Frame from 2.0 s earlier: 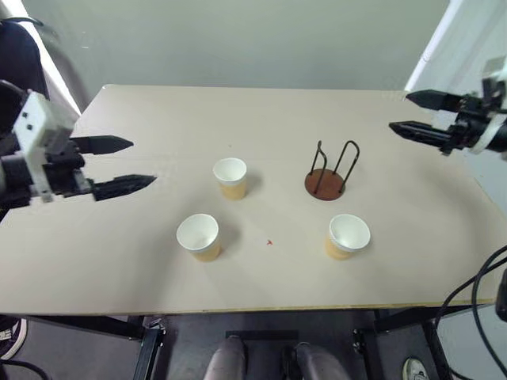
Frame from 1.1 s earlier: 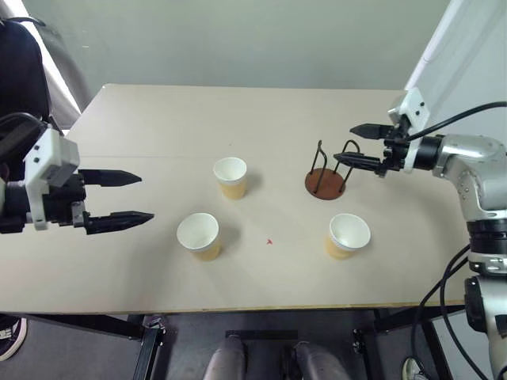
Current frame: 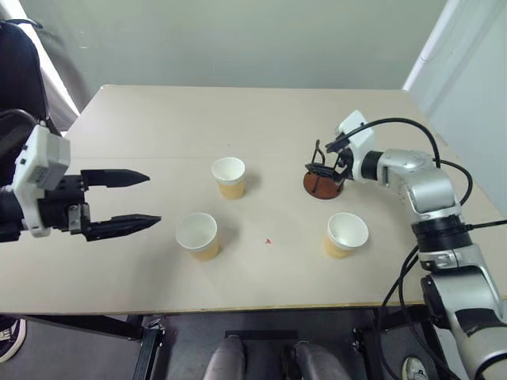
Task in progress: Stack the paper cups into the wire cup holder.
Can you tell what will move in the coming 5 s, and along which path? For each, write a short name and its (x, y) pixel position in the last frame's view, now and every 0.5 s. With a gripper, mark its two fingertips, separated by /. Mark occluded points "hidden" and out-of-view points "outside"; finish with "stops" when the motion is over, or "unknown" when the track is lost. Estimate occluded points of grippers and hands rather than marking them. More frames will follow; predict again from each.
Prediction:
wire cup holder with wooden base: (329, 173) (323, 171) (299, 166) (261, 216) (265, 234) stops
left gripper: (151, 179)/(162, 218) (150, 178)/(162, 216) (149, 176)/(162, 215) (157, 177)/(169, 214) (158, 187)/(169, 227) (163, 201)/(168, 247) (161, 200)/(167, 244) (161, 199)/(168, 243) (162, 195)/(169, 239) (170, 191)/(175, 236) (179, 193)/(182, 239)
right gripper: (325, 146)/(305, 165) (316, 158)/(305, 168) (294, 165)/(292, 169) (266, 220)/(268, 227) (271, 244)/(275, 250) (273, 245)/(277, 252) (274, 244)/(278, 250) (268, 239)/(277, 252) (272, 214)/(293, 244) (288, 191)/(314, 232) (313, 212)/(336, 253)

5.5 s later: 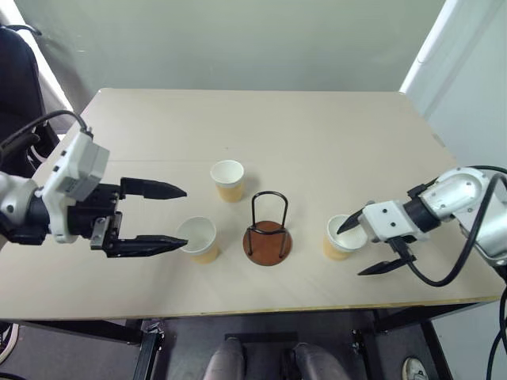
yellow and white paper cup: (346, 236) (340, 206) (332, 169) (300, 175) (281, 201) (261, 226) (261, 226) (261, 226) (268, 230) stops
yellow and white paper cup: (198, 237) (198, 237) (198, 237) (198, 237) (198, 237) (198, 237) (198, 237) (198, 237) (196, 243) (197, 247) (224, 173)
left gripper: (188, 194)/(189, 241) (181, 194)/(185, 240) (175, 194)/(181, 239) (172, 197)/(179, 242) (171, 199)/(179, 244) (170, 201)/(178, 247) (184, 223)/(183, 270) (193, 241)/(186, 287) (202, 250)/(200, 264) (200, 255)/(201, 260) (219, 180)/(223, 189)
right gripper: (337, 233)/(357, 274) (338, 206)/(346, 239) (344, 172)/(334, 193) (313, 170)/(308, 195) (288, 187)/(297, 213) (264, 203)/(285, 232) (344, 182)/(361, 219) (395, 165)/(412, 208) (392, 169)/(405, 213) (390, 168)/(400, 211) (396, 162)/(406, 207)

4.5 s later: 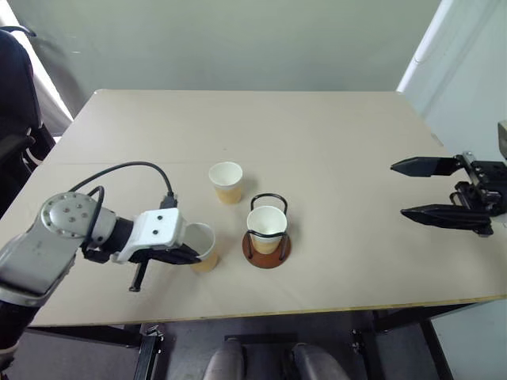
wire cup holder with wooden base: (264, 231) (270, 234) (271, 235) (271, 235) (271, 235) (271, 235) (271, 235) (273, 235) stops
yellow and white paper cup: (268, 230) (268, 230) (273, 232) (273, 232) (273, 232) (273, 232) (273, 232) (276, 231) stops
yellow and white paper cup: (197, 247) (224, 173) (276, 180) (273, 195) (273, 204) (272, 215) (275, 224) (276, 225) stops
yellow and white paper cup: (223, 181) (231, 183) (232, 184) (232, 184) (232, 184) (232, 184) (232, 184) (234, 183) (238, 183) (237, 181) (243, 181)
left gripper: (200, 255)/(201, 260) (219, 180)/(223, 189) (270, 189)/(272, 198) (269, 203)/(269, 211) (269, 212)/(269, 220) (269, 216)/(263, 228) (268, 185)/(256, 215) (251, 147)/(241, 189) (237, 168)/(234, 194) (238, 178)/(238, 187) (242, 183)/(243, 186)
right gripper: (390, 168)/(400, 211) (396, 162)/(406, 207) (395, 168)/(402, 215) (401, 170)/(402, 218) stops

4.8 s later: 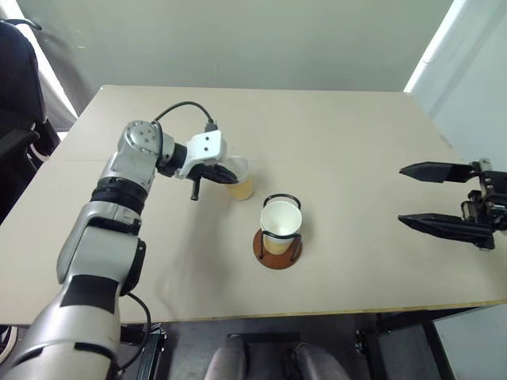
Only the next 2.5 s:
yellow and white paper cup: (237, 178) (252, 186) (268, 194) (277, 202) (280, 219) (273, 219)
left gripper: (238, 179)/(238, 182) (249, 188)/(250, 192) (261, 197)/(261, 202) (269, 203)/(268, 210) (277, 197)/(264, 218) (258, 152)/(244, 200)

